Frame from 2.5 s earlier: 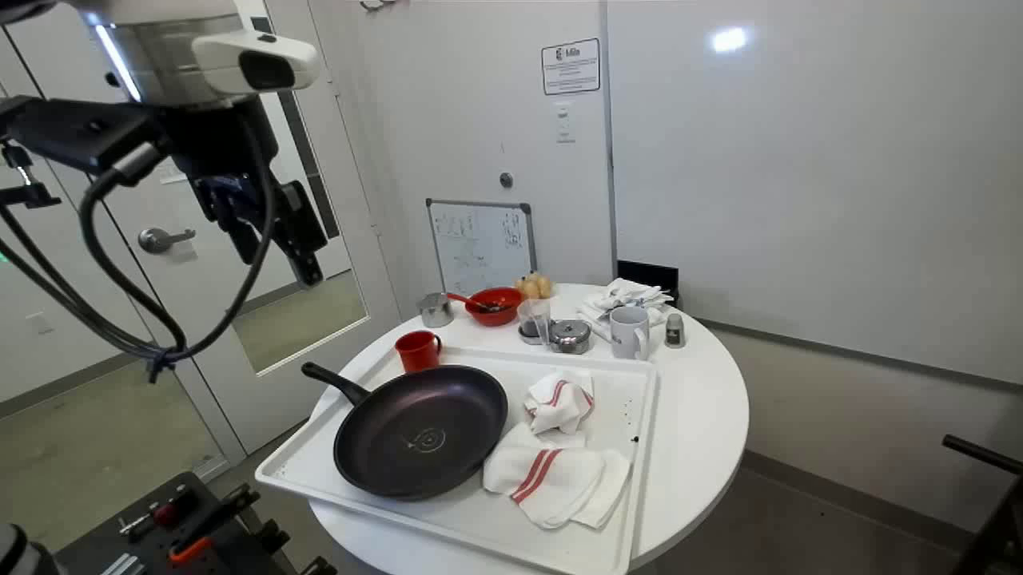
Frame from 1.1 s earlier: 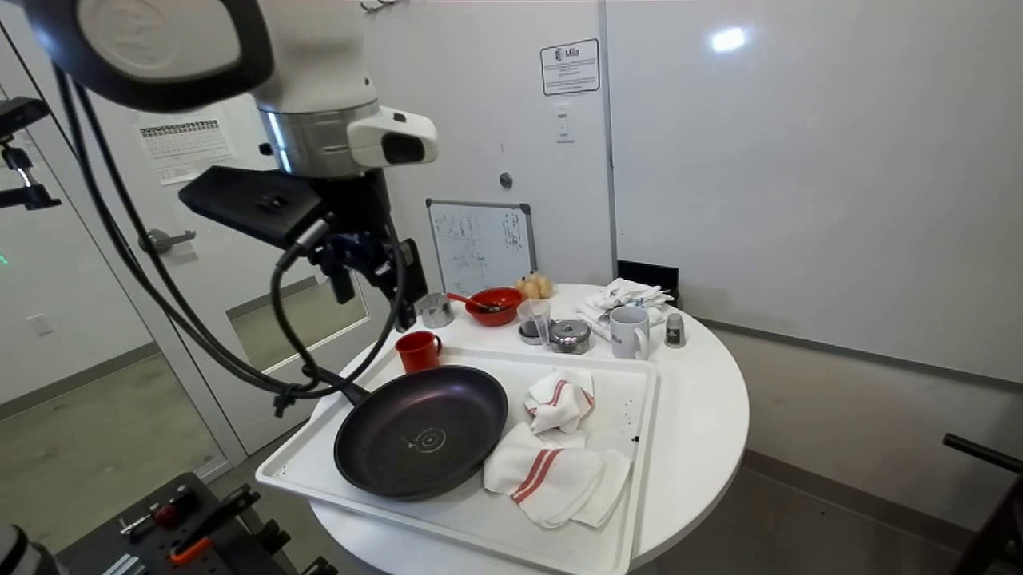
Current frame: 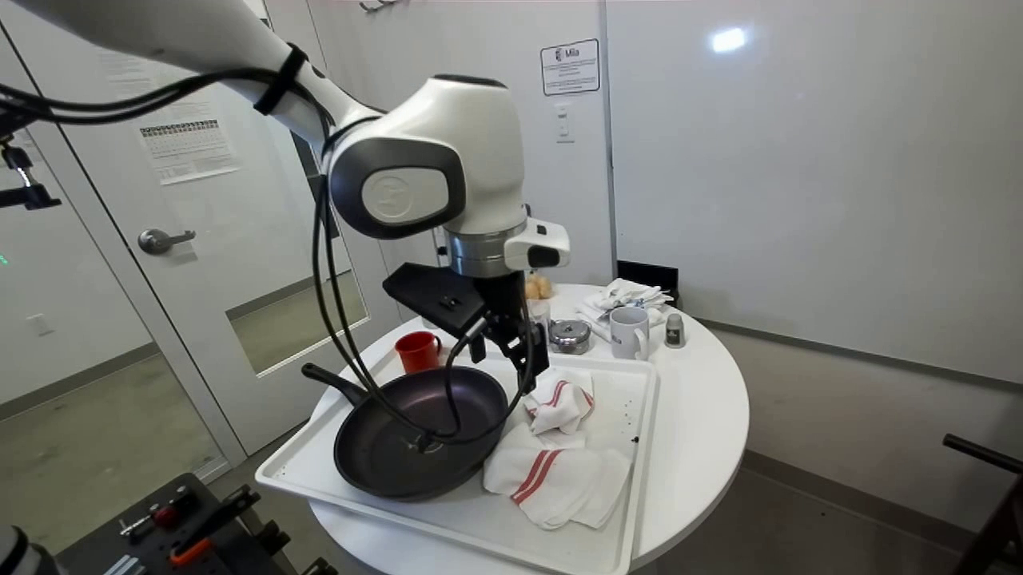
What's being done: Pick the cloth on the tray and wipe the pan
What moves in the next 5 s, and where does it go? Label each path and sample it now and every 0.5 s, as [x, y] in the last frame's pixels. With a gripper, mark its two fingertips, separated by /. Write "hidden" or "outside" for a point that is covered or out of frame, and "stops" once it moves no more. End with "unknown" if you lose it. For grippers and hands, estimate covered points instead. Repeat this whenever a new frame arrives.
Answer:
white cloth with red stripes: [556, 479] [556, 479] [556, 479] [556, 479] [556, 479] [556, 479] [556, 479] [556, 479] [559, 474] [565, 469] [551, 439]
gripper: [527, 391]/[482, 363] [538, 418]/[511, 379] [543, 431]/[533, 389] [542, 415]/[534, 373] [541, 430]/[536, 388] [553, 457]/[552, 415] [557, 488]/[559, 445] [558, 498]/[561, 463] [562, 484]/[563, 473] [575, 478]/[575, 470] [568, 453]/[567, 445]

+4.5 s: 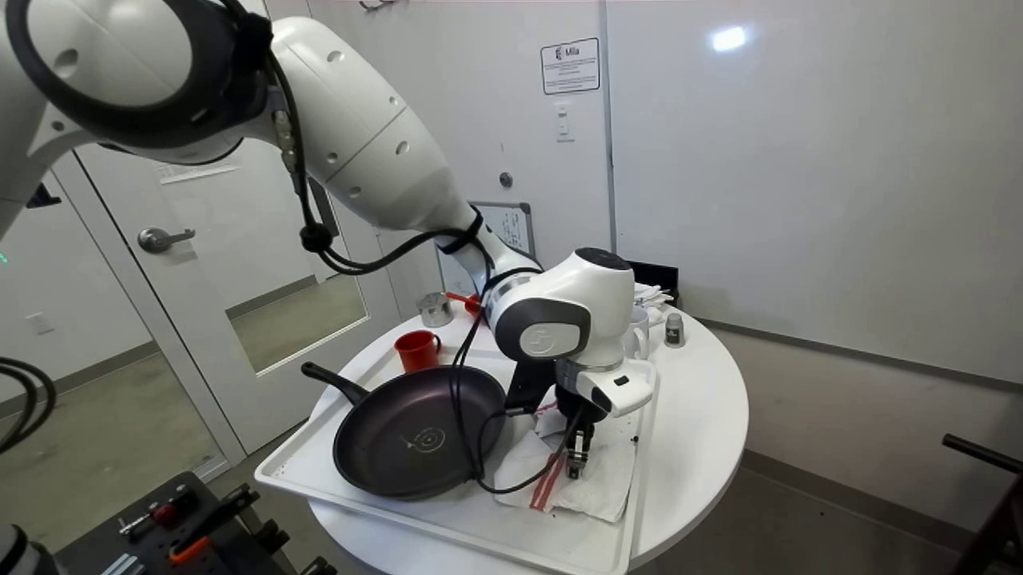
white cloth with red stripes: [566, 471] [552, 441] [538, 411] [521, 383] [470, 374] [437, 393] [432, 403] [432, 408] [432, 416] stops
gripper: [574, 479]/[574, 471] [570, 455]/[569, 447] [545, 415]/[541, 410] [522, 367]/[515, 366] [470, 360]/[464, 360] [437, 376]/[429, 376] [434, 383]/[426, 384] [435, 388]/[427, 388] [434, 395]/[426, 395] [445, 410]/[437, 409] [458, 410]/[450, 409]

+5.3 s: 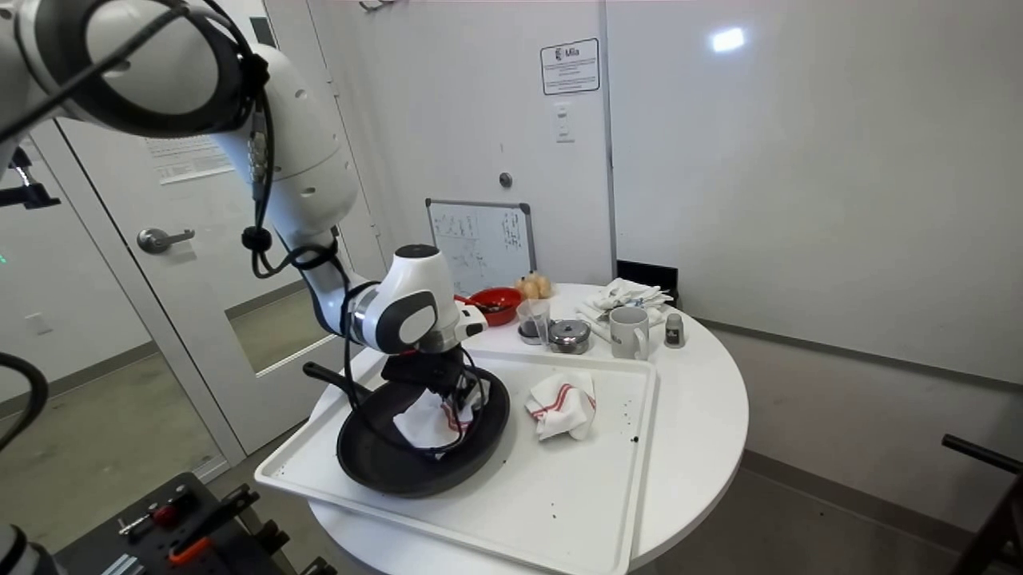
white cloth with red stripes: [438, 417] [444, 421] [446, 438] [405, 442] [384, 442] [387, 443] [407, 446] [423, 450] [417, 436] [408, 420] [412, 416]
gripper: [459, 409]/[452, 408] [464, 413]/[457, 412] [462, 433]/[455, 432] [426, 440]/[418, 440] [391, 434]/[383, 435] [397, 435]/[389, 435] [421, 443]/[413, 443] [440, 452]/[432, 452] [432, 434]/[425, 434] [416, 404]/[409, 405] [419, 405]/[411, 405]

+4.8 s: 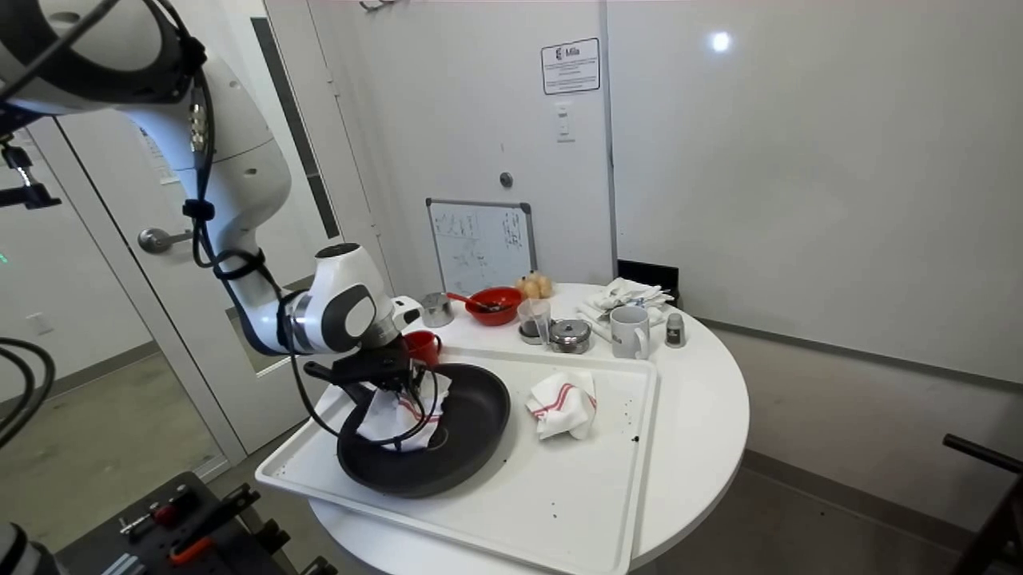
white cloth with red stripes: [403, 410] [425, 424] [449, 433] [447, 428] [436, 415] [405, 407] [395, 420] [416, 422] [436, 423] [456, 425] [467, 415]
gripper: [412, 400]/[405, 401] [437, 415]/[430, 416] [469, 424]/[462, 425] [463, 424]/[456, 425] [446, 407]/[439, 408] [412, 398]/[405, 399] [406, 414]/[399, 414] [435, 426]/[427, 426] [453, 434]/[446, 434] [463, 420]/[457, 421] [468, 413]/[462, 413]

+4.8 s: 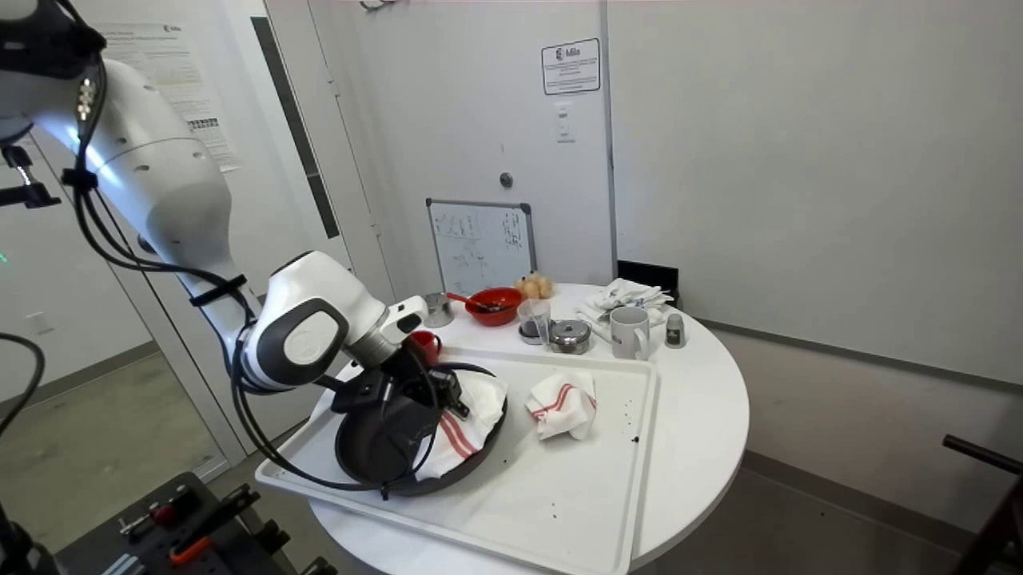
white cloth with red stripes: [462, 422] [475, 404] [482, 384] [461, 370] [436, 404] [417, 430] [410, 405] [420, 400] [432, 395] [463, 408] [500, 436]
gripper: [465, 415]/[459, 416] [478, 393]/[473, 392] [485, 376]/[480, 373] [475, 356]/[469, 351] [448, 400]/[443, 392] [432, 427]/[425, 419] [422, 395]/[416, 390] [437, 386]/[430, 380] [442, 385]/[435, 380] [471, 400]/[465, 394] [504, 436]/[499, 428]

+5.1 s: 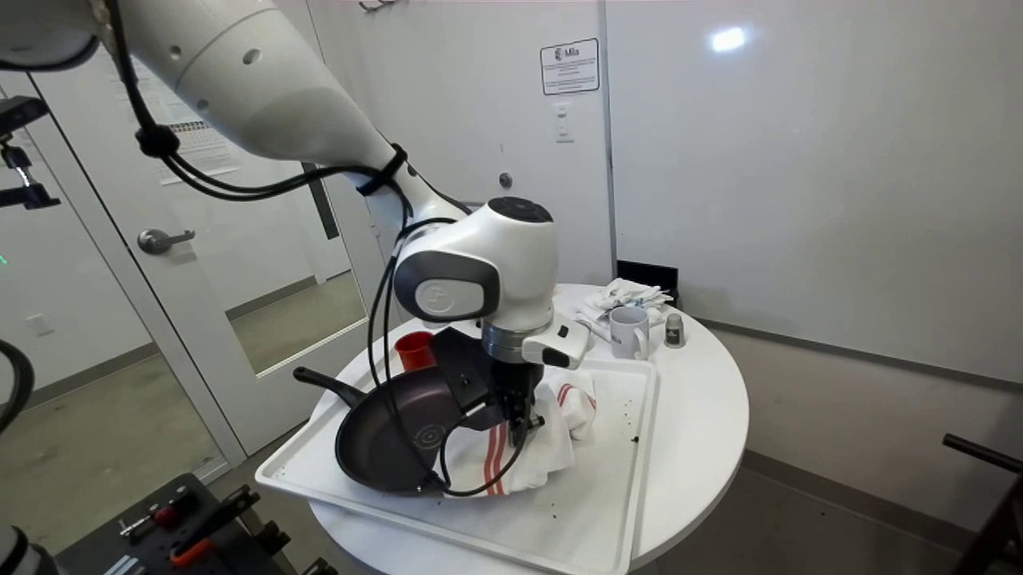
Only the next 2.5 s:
white cloth with red stripes: [510, 444] [529, 465] [539, 485] [549, 496] stops
gripper: [515, 444]/[510, 436] [539, 465]/[535, 457] [546, 484]/[542, 476] [560, 497]/[552, 481] [536, 457]/[513, 425] [498, 436]/[473, 399]

